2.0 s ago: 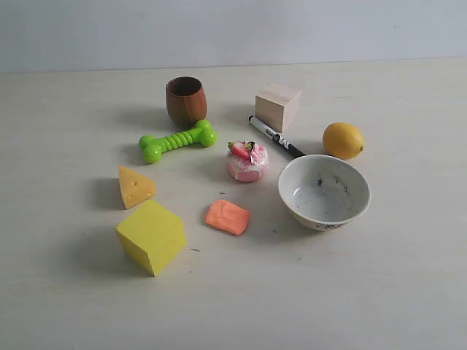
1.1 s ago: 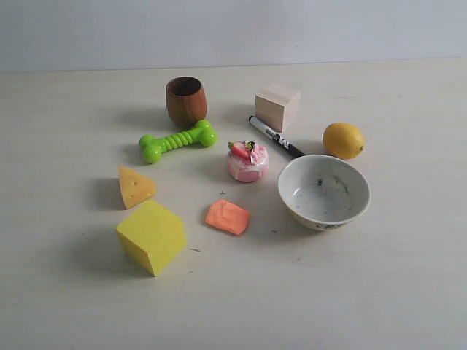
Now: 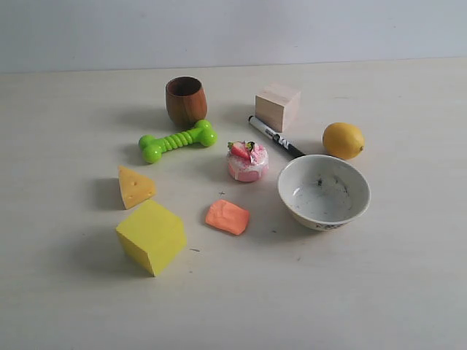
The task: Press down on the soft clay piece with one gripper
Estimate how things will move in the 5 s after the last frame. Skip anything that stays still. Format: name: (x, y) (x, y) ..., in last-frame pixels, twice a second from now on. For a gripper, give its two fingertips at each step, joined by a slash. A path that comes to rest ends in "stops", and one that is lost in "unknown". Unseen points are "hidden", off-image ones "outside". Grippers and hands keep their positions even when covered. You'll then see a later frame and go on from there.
robot's left gripper: outside outside outside outside outside (214, 20)/(214, 20) (214, 20)/(214, 20) (201, 70)/(201, 71) (171, 92)/(171, 93) (175, 77)/(175, 77) (206, 161)/(206, 161)

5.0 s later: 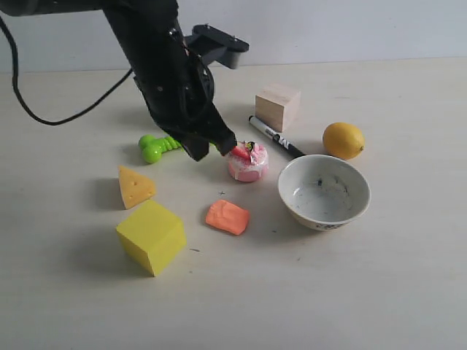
robot's left gripper: (206, 161)/(206, 161) (242, 203)/(242, 203) (252, 196)/(253, 196) (252, 195)/(253, 196) (247, 201)/(248, 202) (248, 196)/(248, 197) (241, 205)/(241, 205) (232, 202)/(232, 202) (226, 211)/(226, 212) (227, 216)/(228, 216) (227, 221)/(227, 221)

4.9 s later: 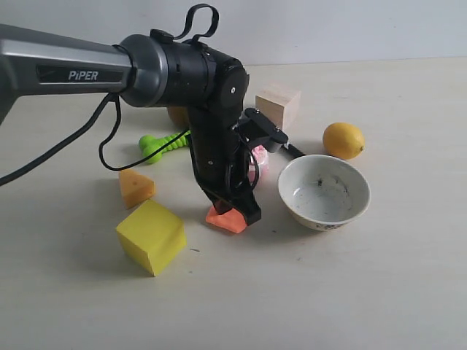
orange soft clay piece: (228, 217) (228, 217) (228, 217) (228, 218) (228, 218) (228, 218) (226, 212) (221, 207) stops
robot's left gripper: (227, 220)/(227, 220) (227, 222)/(227, 222) (227, 222)/(228, 222) (227, 219)/(230, 224) (223, 212)/(232, 226) (222, 208)/(232, 222) (219, 199)/(229, 213) (219, 189)/(228, 203) (215, 197)/(224, 210) (221, 204)/(221, 204) (217, 194)/(227, 208)

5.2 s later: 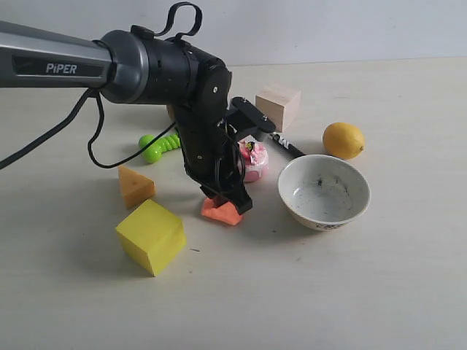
robot's left gripper: (217, 194)/(227, 207) (215, 191)/(222, 201) (217, 170)/(217, 170) (203, 115)/(204, 116) (112, 28)/(113, 28) outside outside outside outside outside outside

